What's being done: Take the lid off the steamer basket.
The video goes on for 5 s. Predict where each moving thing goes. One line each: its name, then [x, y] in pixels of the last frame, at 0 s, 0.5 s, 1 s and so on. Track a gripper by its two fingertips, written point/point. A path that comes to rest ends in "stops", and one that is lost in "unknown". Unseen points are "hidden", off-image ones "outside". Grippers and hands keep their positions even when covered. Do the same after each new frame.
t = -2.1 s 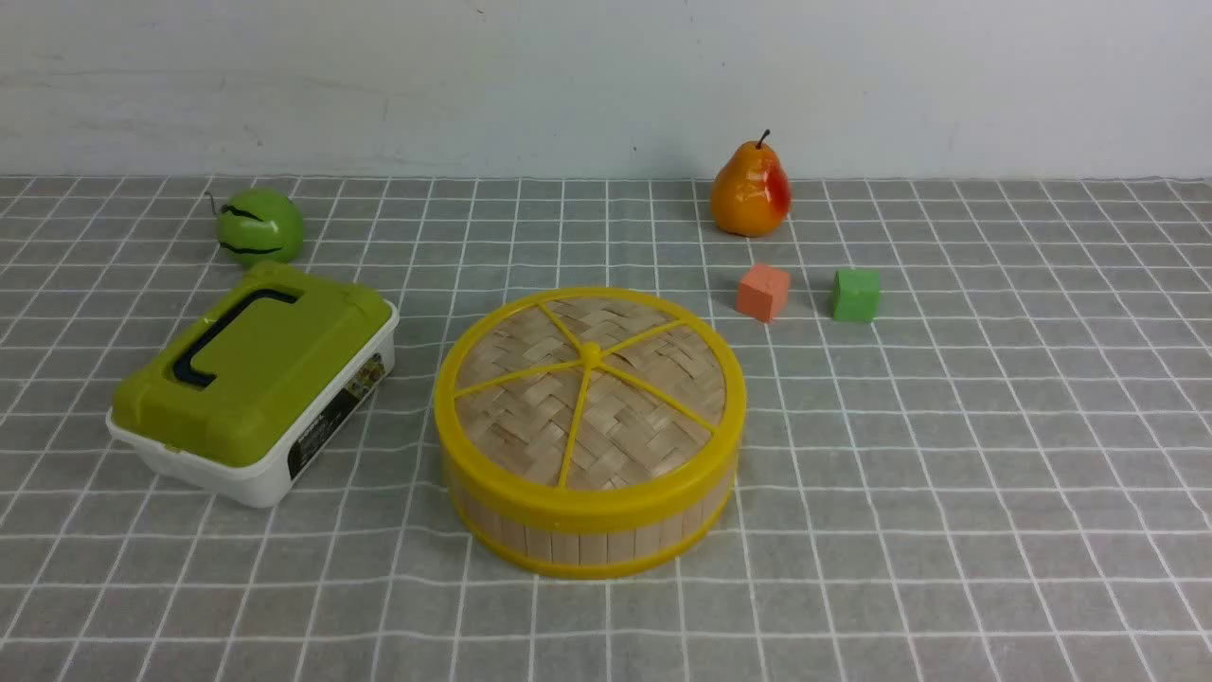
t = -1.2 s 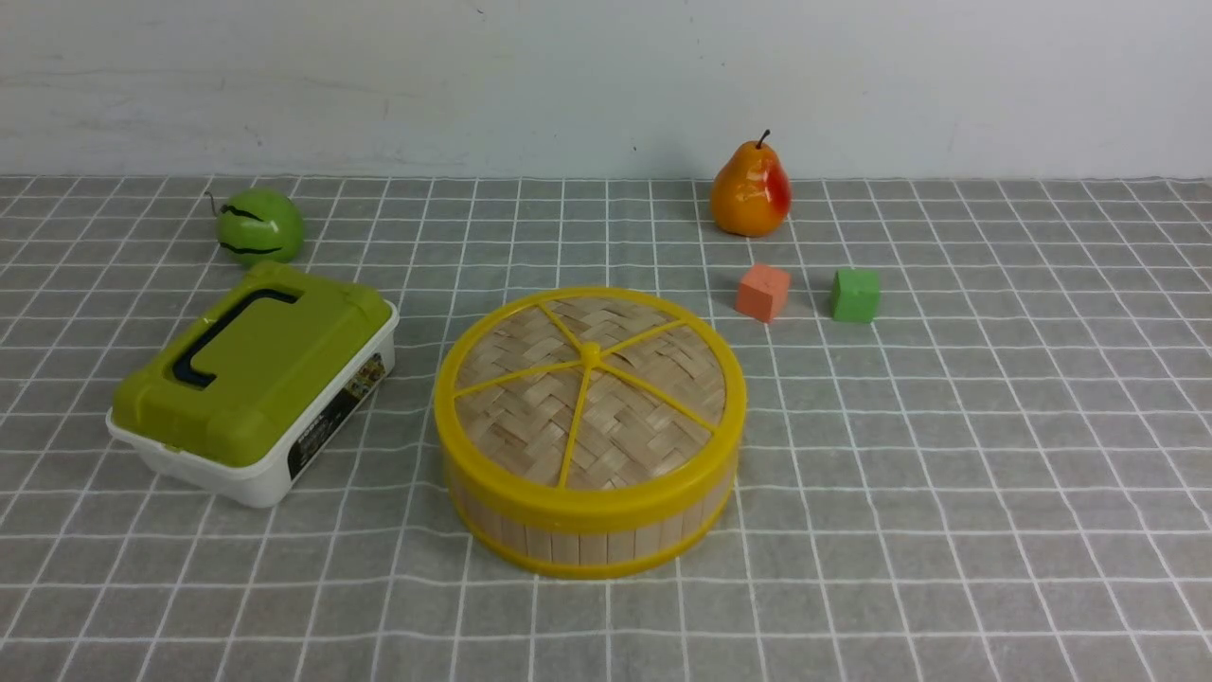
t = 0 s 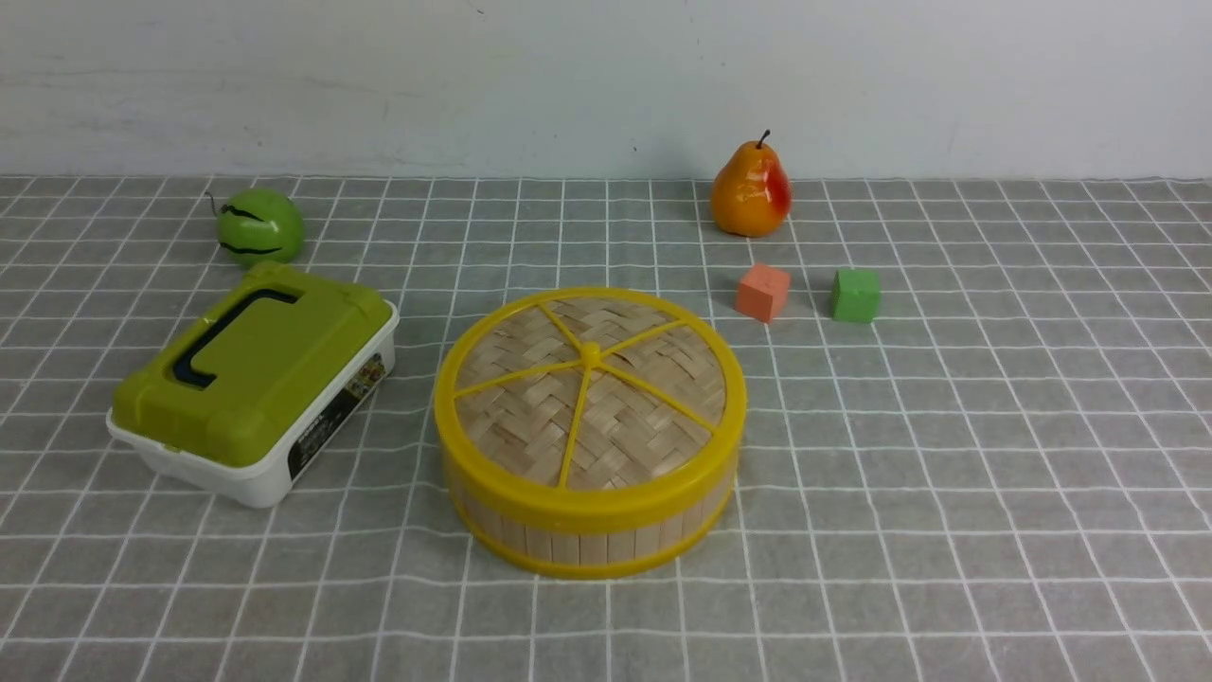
yellow-rimmed woven steamer lid: [589, 405] [589, 405] [589, 405] [589, 405] [589, 405] [589, 405] [589, 405] [589, 405] [643, 330] [859, 208] [1024, 388]
robot's right gripper: outside outside outside outside [912, 205]/[914, 204] [605, 284]/[615, 278] [553, 330]/[601, 304] [561, 351]/[577, 342] [570, 264]/[582, 258] [859, 53]/[874, 45] [990, 322]/[1005, 320]

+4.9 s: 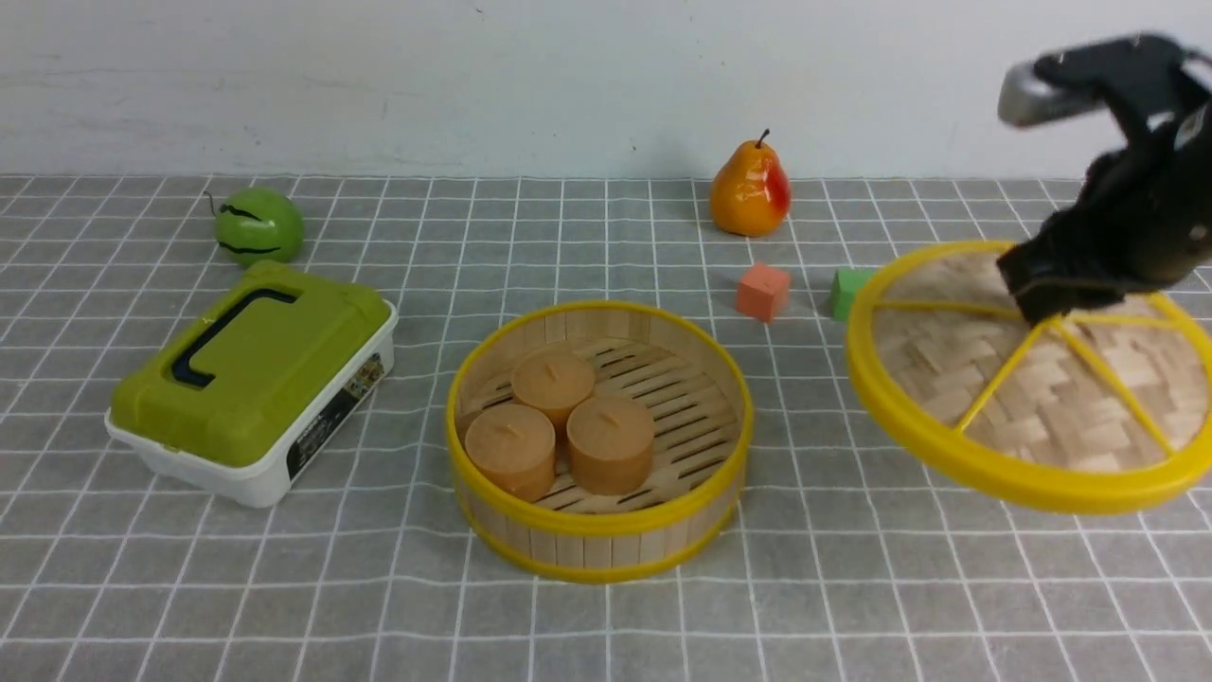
yellow-rimmed woven steamer lid: [1036, 375] [978, 439] [954, 464] stops
robot's right gripper: [1006, 283]/[1020, 281] [949, 391]/[962, 390] [932, 354]/[1005, 354] outside outside outside outside outside outside stops

